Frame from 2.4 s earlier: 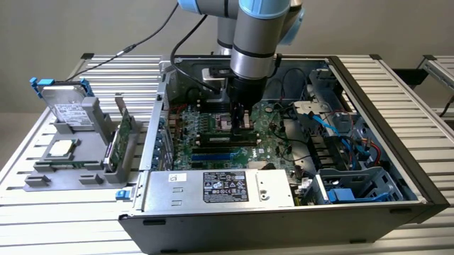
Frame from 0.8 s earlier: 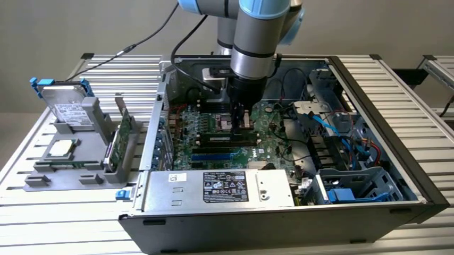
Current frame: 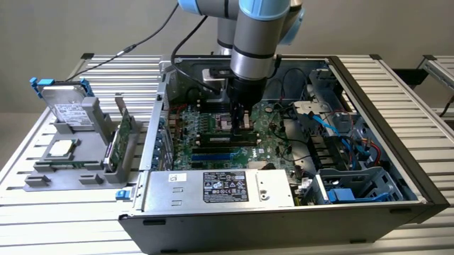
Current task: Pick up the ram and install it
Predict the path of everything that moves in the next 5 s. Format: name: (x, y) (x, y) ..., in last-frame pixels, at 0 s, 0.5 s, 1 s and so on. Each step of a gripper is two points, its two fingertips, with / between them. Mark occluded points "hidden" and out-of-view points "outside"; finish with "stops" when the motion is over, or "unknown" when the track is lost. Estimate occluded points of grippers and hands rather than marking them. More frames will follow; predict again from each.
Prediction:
gripper: (234, 138)/(234, 139) (234, 138)/(234, 139) (234, 137)/(235, 140) (233, 133)/(236, 142) (233, 128)/(236, 141) (232, 126)/(235, 138) (232, 126)/(234, 136) (232, 129)/(233, 134) stops

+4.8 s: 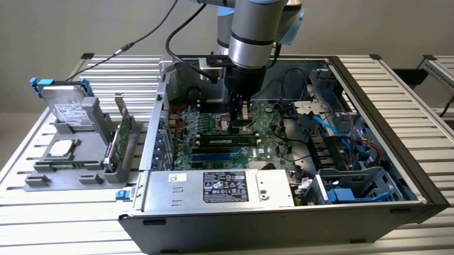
gripper: (233, 132)/(233, 132) (236, 132)/(236, 132) (241, 132)/(241, 132) (241, 134)/(241, 134) (241, 136)/(241, 136) (241, 136)/(241, 136) (240, 134)/(240, 134) (236, 134)/(236, 134) (231, 134)/(231, 134) stops

